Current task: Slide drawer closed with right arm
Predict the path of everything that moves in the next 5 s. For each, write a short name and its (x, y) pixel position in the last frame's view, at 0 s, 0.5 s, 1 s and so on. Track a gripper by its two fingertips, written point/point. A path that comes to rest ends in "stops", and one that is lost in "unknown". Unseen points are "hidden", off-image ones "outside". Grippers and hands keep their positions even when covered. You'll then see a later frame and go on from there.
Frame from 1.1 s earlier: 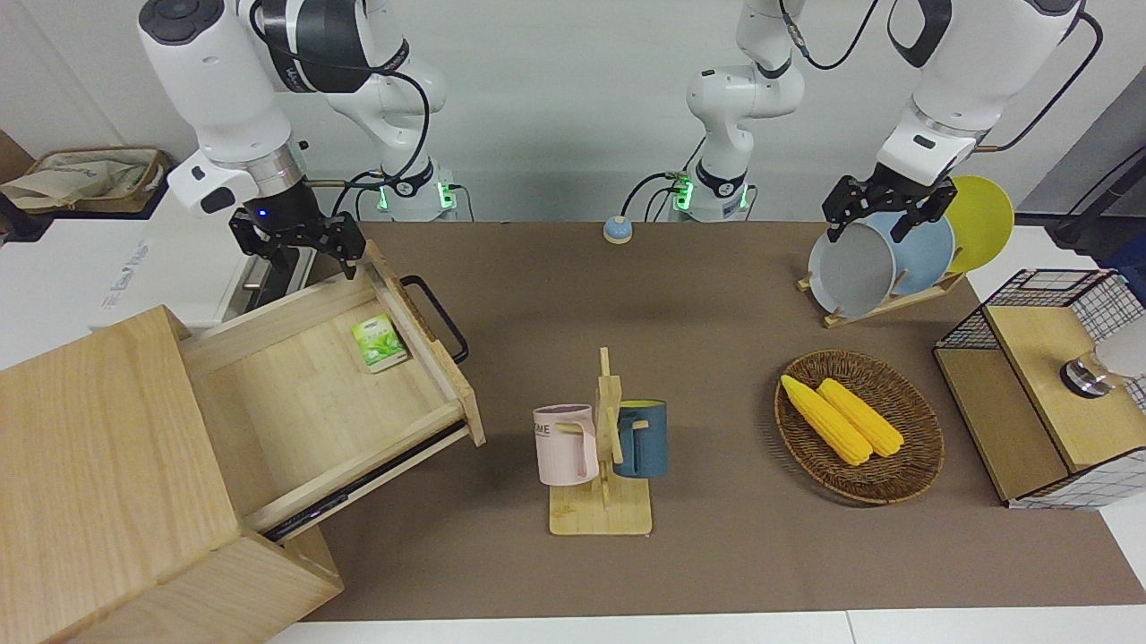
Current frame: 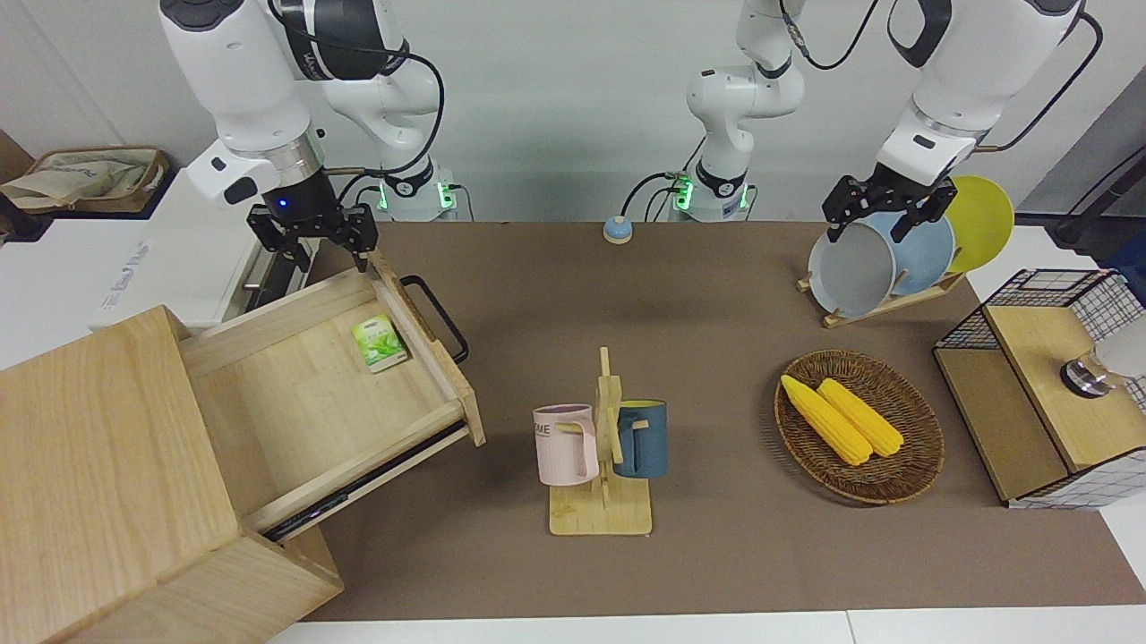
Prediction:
wooden drawer with black handle: (322, 390) (322, 390) (322, 390) (322, 390) (322, 390) (322, 390) (322, 390) (322, 390) (322, 390) (315, 393) (280, 411)
small green packet: (378, 342) (378, 342) (378, 342) (378, 342) (378, 342) (378, 342) (378, 342) (378, 342) (378, 342) (371, 345) (336, 363)
left gripper: (304, 267)/(364, 270) (317, 261)/(357, 263) (330, 254)/(351, 257) (360, 248)/(368, 249) (425, 240)/(431, 241) (479, 237)/(485, 237) (497, 275)/(503, 275) (506, 320)/(513, 319) (496, 336)/(504, 334) (471, 361)/(480, 359) (435, 385)/(443, 383)

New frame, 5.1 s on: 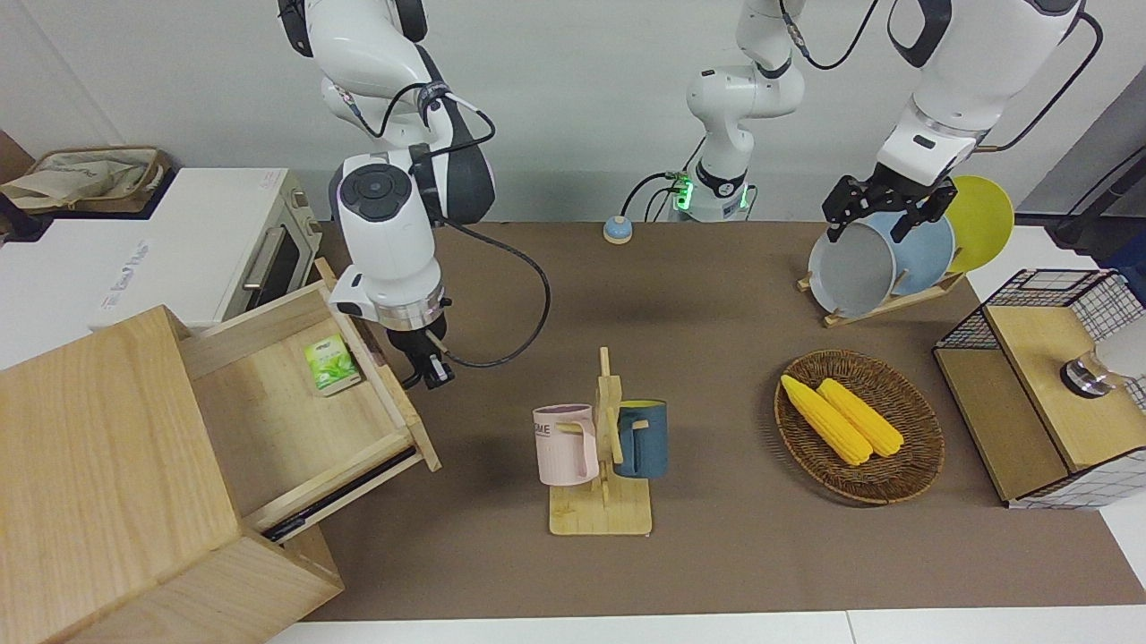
wooden drawer with black handle: (276, 413) (212, 447) (167, 470) (132, 488) stops
small green packet: (331, 365) (267, 395) (226, 415) hidden hidden hidden hidden hidden hidden hidden hidden
left gripper: (430, 388)/(439, 386) (366, 407)/(375, 405) (324, 423)/(333, 421) (301, 429)/(310, 427) (331, 422)/(339, 420) (361, 415)/(369, 414) (388, 406)/(395, 405) (394, 382)/(402, 381) (384, 355)/(398, 356) (357, 326)/(385, 328) (331, 298)/(372, 301)

